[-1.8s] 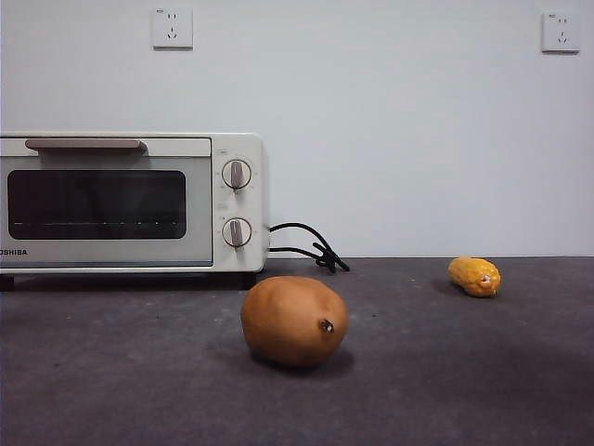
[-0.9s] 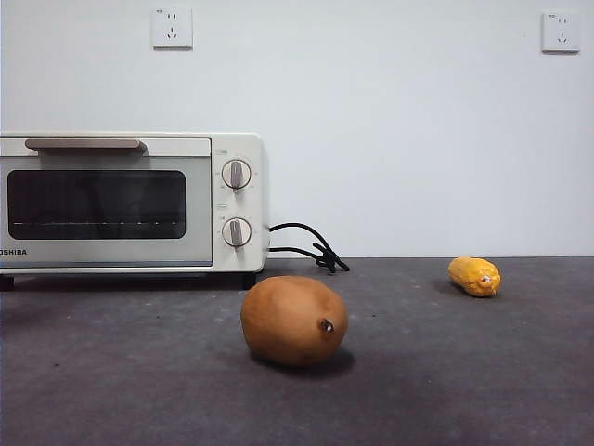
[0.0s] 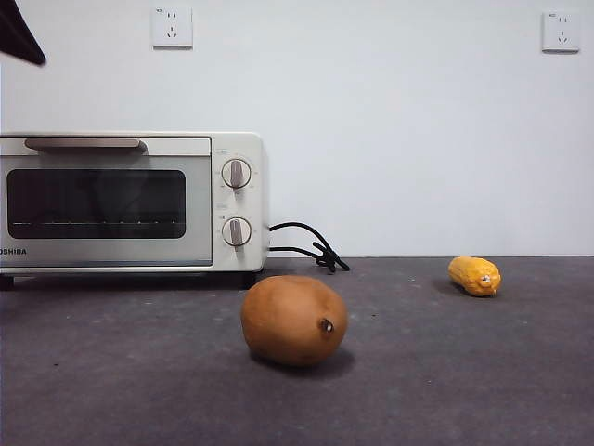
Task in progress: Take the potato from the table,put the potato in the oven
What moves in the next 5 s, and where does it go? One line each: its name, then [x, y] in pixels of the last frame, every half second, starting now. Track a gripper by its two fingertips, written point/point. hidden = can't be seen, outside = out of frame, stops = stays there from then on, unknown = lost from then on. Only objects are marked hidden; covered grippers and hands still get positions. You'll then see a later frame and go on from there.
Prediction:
oven door with glass window: [104, 201] [104, 201] [104, 201] [104, 201] [104, 201] [104, 201] [103, 201] [102, 201] [101, 202] [98, 213] [95, 242]
left gripper: [42, 64]/[46, 60] [41, 96]/[45, 92] [49, 119]/[52, 116] [52, 120]/[55, 116] [55, 135]/[58, 131] [56, 139]/[59, 137] [52, 141]/[55, 138] [50, 142]/[54, 139] [55, 148]/[60, 145] [42, 177]/[47, 174] [0, 246]/[4, 242]

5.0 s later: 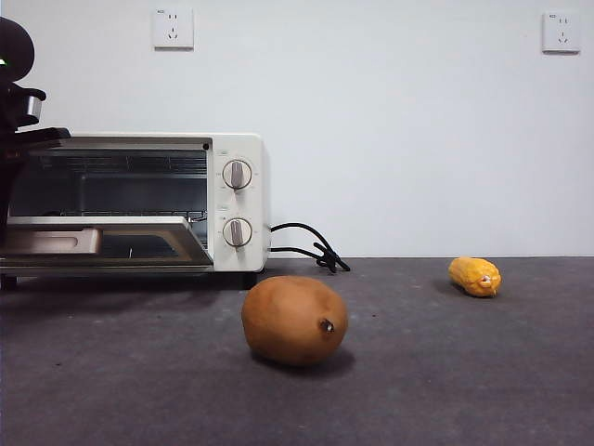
brown potato: [294, 321] [294, 321] [294, 321] [294, 321] [294, 321] [294, 321] [294, 321] [294, 321] [287, 288] [151, 110] [86, 130]
oven door with glass window: [95, 242] [93, 259] [91, 273] stops
left gripper: [0, 246]/[4, 242] [0, 229]/[2, 226] [6, 196]/[7, 193] [29, 124]/[35, 121] outside outside outside outside outside outside outside
right gripper: outside outside outside outside outside [289, 77]/[376, 128] [216, 224]/[331, 249] [218, 324]/[333, 318] [231, 325]/[324, 319] [99, 122]/[173, 156] [37, 138]/[107, 169]

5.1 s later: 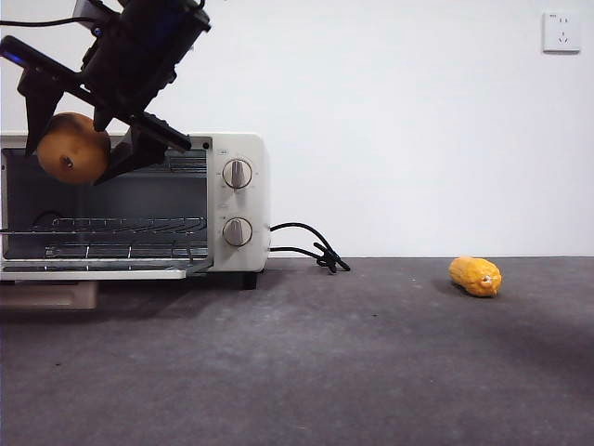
brown potato: [74, 149] [121, 169] [141, 194] [144, 195] [138, 203] stops
right gripper: [26, 156]/[95, 184] [86, 177]/[143, 196] [110, 202]/[164, 217] [112, 203]/[165, 217] [96, 194]/[170, 217] [100, 181]/[182, 204] [95, 85]/[178, 110] outside outside outside outside

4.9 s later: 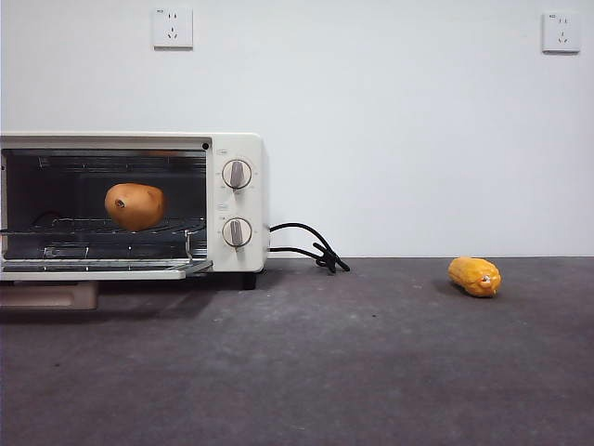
brown potato: [135, 206] [135, 206] [136, 205] [140, 198] [144, 193] [149, 192] [155, 198] stops
oven door with glass window: [91, 274] [91, 274] [91, 270] [94, 250] [96, 229] [99, 209] [103, 201] stops

